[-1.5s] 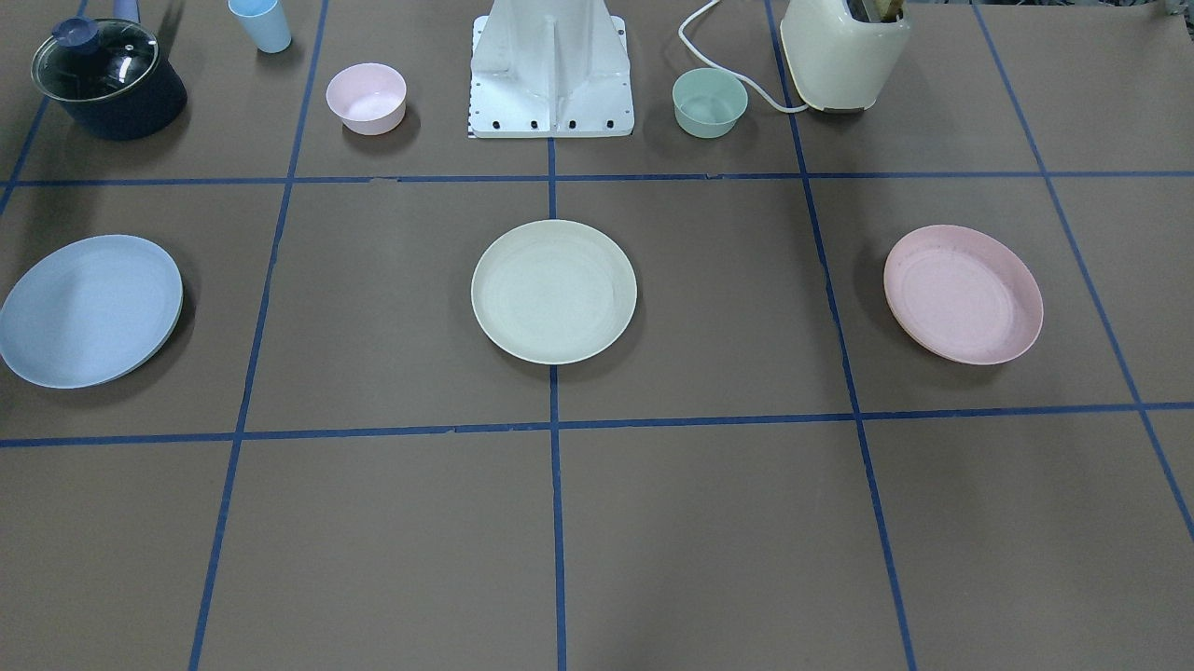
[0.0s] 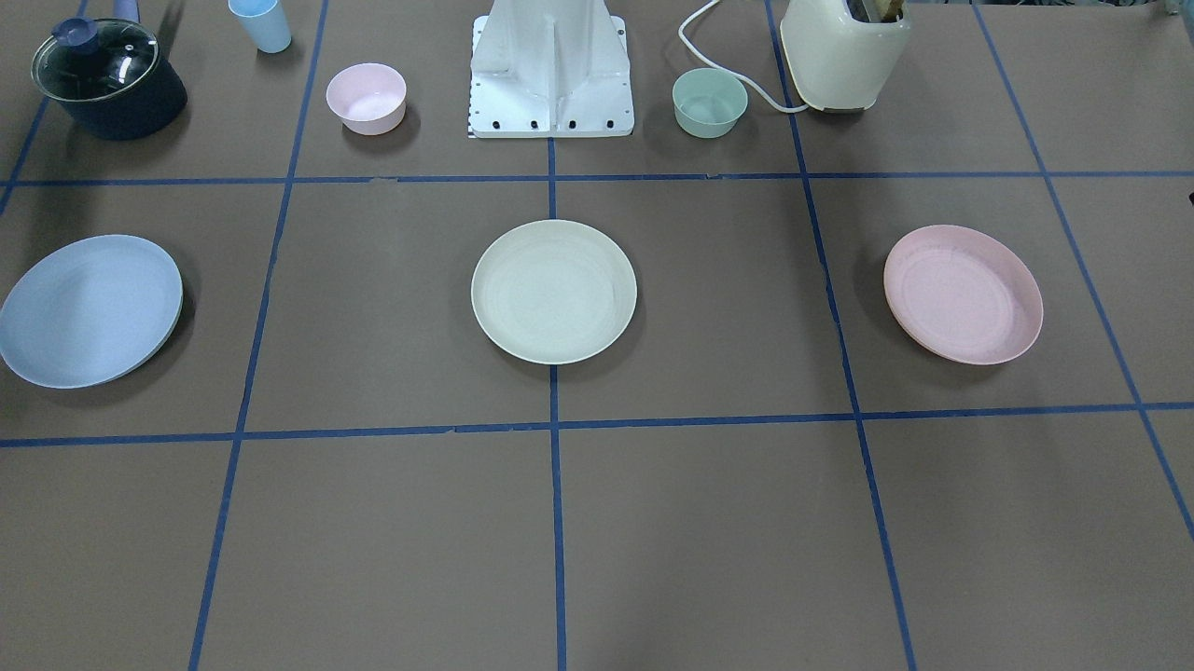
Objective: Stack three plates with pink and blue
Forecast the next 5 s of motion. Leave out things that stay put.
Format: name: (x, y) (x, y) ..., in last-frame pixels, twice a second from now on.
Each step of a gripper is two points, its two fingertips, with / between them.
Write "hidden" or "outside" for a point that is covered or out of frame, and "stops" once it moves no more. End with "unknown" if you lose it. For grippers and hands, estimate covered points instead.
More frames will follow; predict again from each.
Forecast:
pink plate: (963, 295) (963, 295) (963, 295) (963, 295) (963, 295) (963, 295) (955, 293) (948, 291) (888, 282) (774, 265) (635, 249)
robot's left gripper: outside (1190, 276)/(1125, 259) (1116, 312)/(1059, 289) (1090, 316)/(1036, 290) (1073, 322)/(1022, 296) (1057, 324)/(1011, 300) (1045, 325)/(1008, 306) (1020, 314)/(1015, 312) (974, 293)/(971, 292) (850, 267)/(847, 267) (698, 247)/(695, 246)

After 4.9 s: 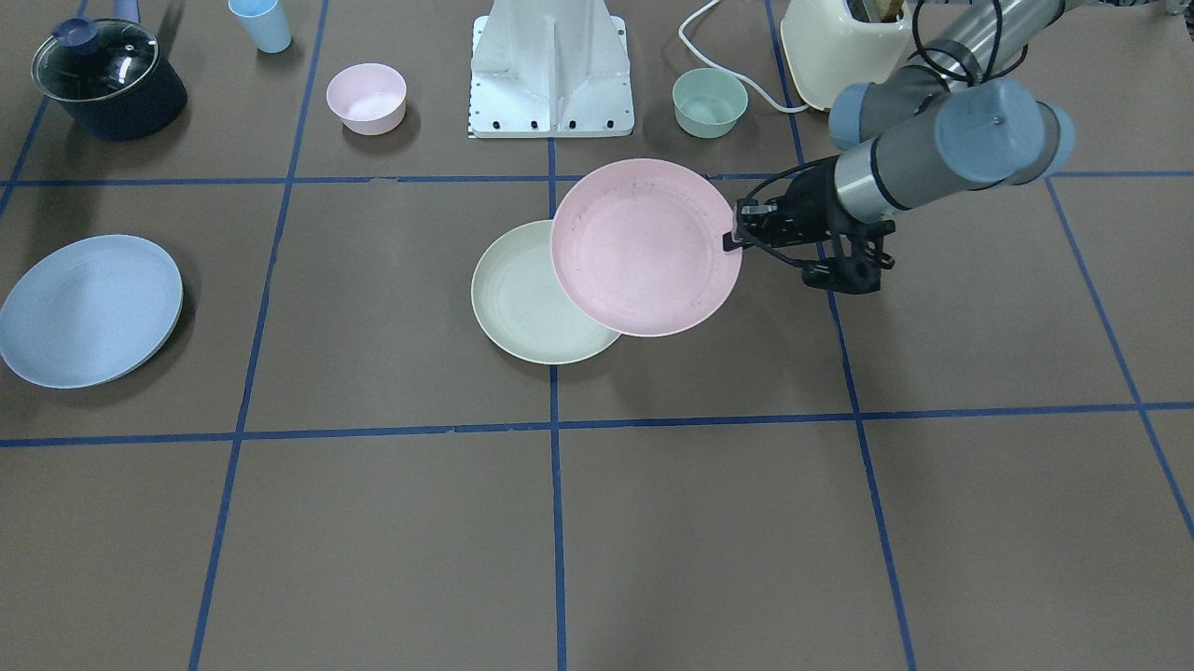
pink plate: (645, 246) (608, 256) (571, 267) (551, 274) (547, 277) (546, 281) stops
robot's left gripper: (726, 249)/(723, 248) (656, 264)/(653, 264) (630, 279)/(627, 278) (627, 287)/(624, 286) (621, 285)/(618, 284) (621, 285)/(613, 283) (636, 292)/(612, 284) (684, 312)/(661, 306) (726, 307)/(702, 300) stops
robot's right gripper: outside outside outside outside outside outside outside outside outside outside (18, 313)/outside

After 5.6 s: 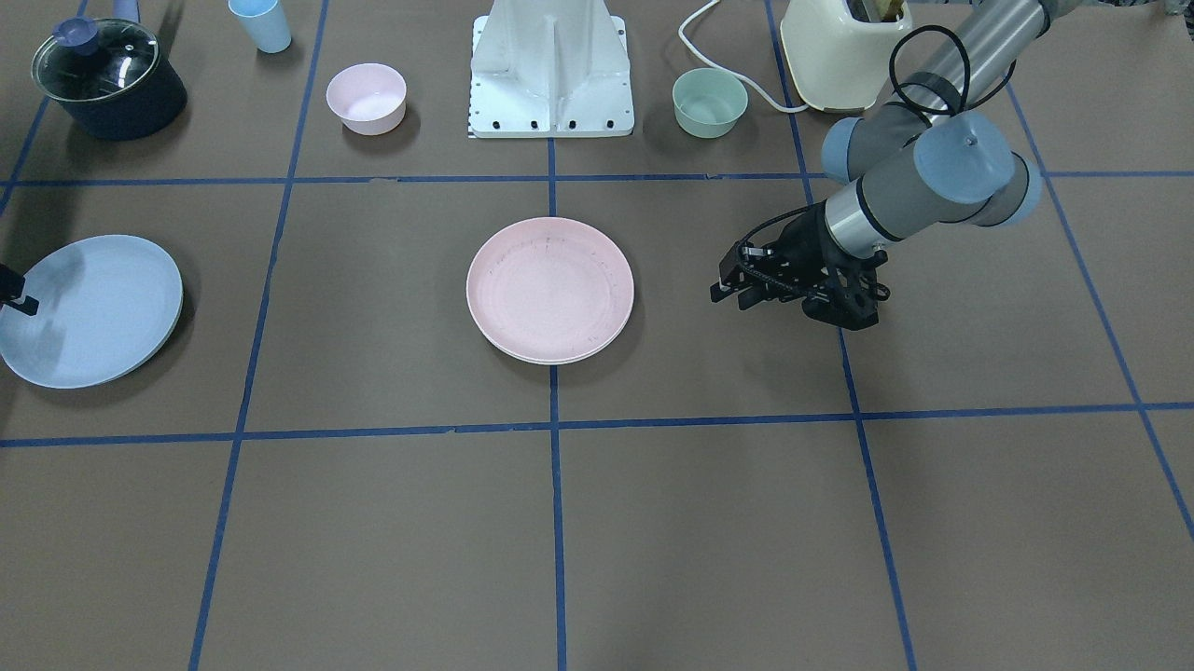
blue plate: (90, 311) (90, 311) (99, 313) (129, 319) (219, 322) (405, 319) (491, 295) (526, 276) (536, 281) (547, 286) (549, 287)
robot's left gripper: (735, 306)/(709, 299) (735, 306)/(709, 299) (735, 306)/(709, 299) (735, 306)/(709, 298) (748, 307)/(722, 299) (792, 314)/(767, 306) (820, 321)/(794, 312) stops
robot's right gripper: (21, 315)/outside (16, 321)/outside (10, 325)/outside (19, 327)/(15, 328) (107, 337)/(104, 337) (320, 331)/(318, 331) (426, 287)/(423, 288) (445, 265)/(442, 265) (465, 265)/(462, 265) (468, 266)/(463, 266) (490, 266)/(440, 267)

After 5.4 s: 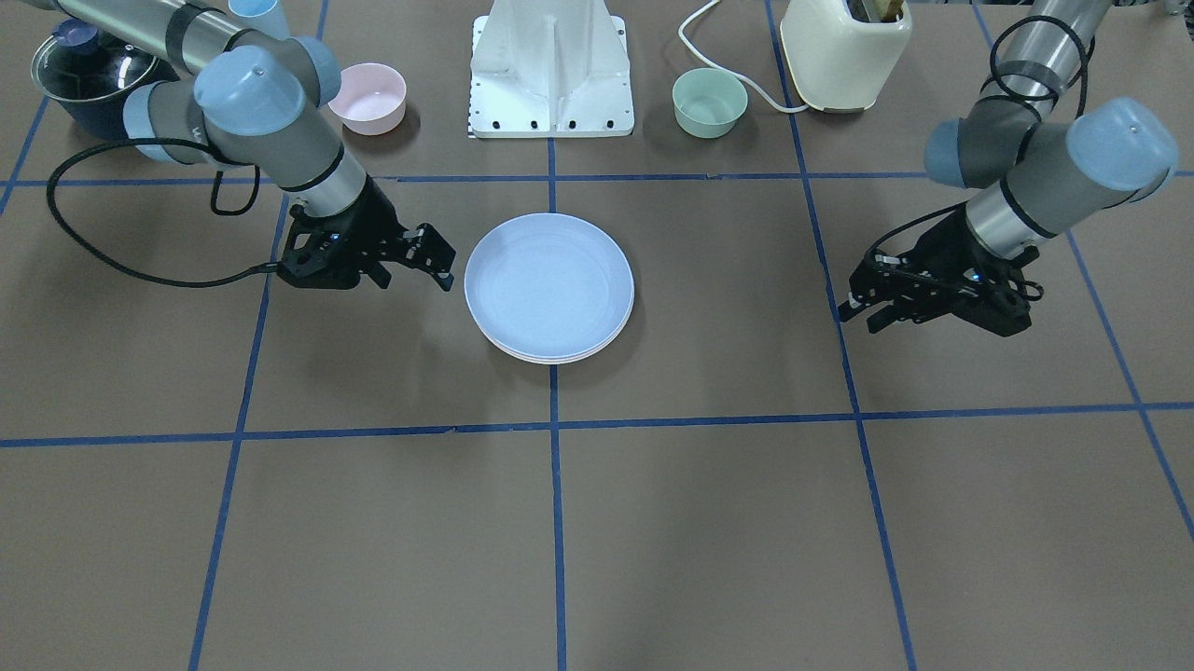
robot's left gripper: (867, 330)/(840, 319) (1028, 344)/(996, 329) outside/(1181, 323) outside outside outside outside outside outside outside outside
robot's right gripper: (440, 291)/(381, 289) (286, 323)/(222, 328) (65, 321)/outside outside outside outside outside outside stops

